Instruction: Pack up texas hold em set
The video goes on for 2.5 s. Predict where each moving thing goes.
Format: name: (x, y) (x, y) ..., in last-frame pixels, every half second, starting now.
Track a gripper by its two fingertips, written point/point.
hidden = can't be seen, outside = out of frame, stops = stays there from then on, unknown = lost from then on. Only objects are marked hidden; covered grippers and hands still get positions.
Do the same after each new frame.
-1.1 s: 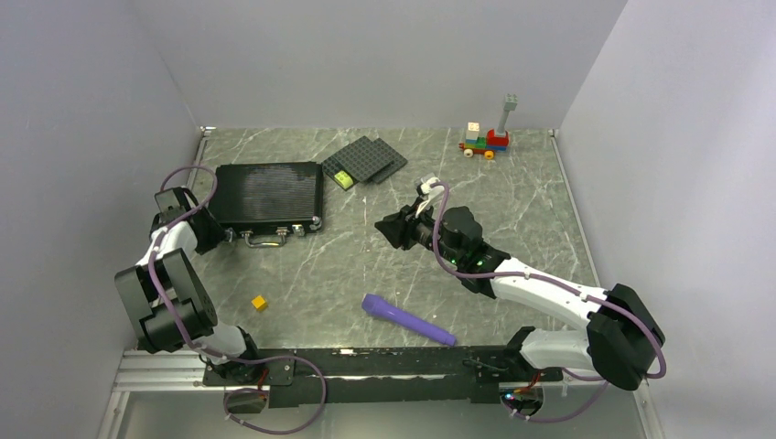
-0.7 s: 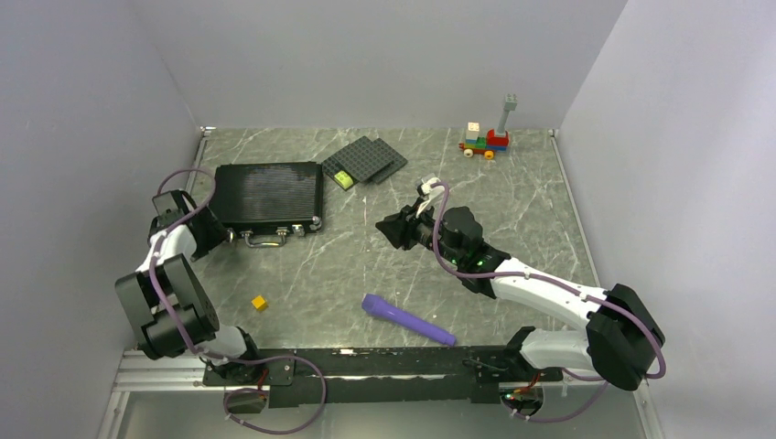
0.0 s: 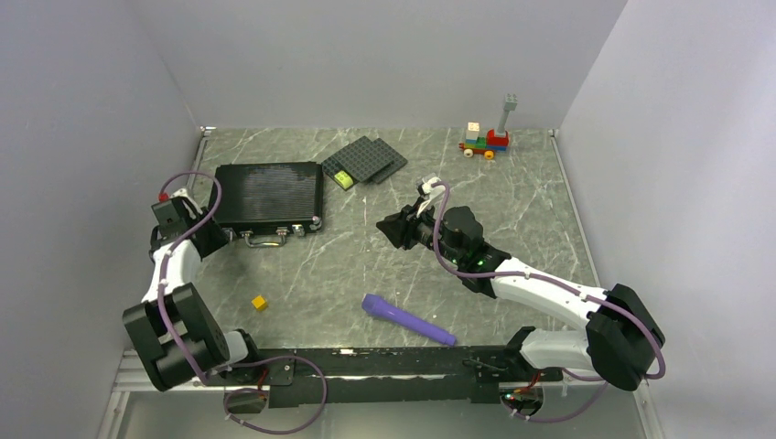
robot's left gripper: (216, 245)/(227, 238) (225, 243)/(231, 240) (226, 245)/(231, 243) (223, 228)/(232, 225) (223, 213)/(258, 208) (224, 215)/(263, 215)
robot's right gripper: (377, 223)/(385, 218) (378, 223)/(386, 217) (378, 222)/(386, 217) (382, 221)/(390, 216) (430, 207)/(440, 207) (478, 205)/(492, 205)

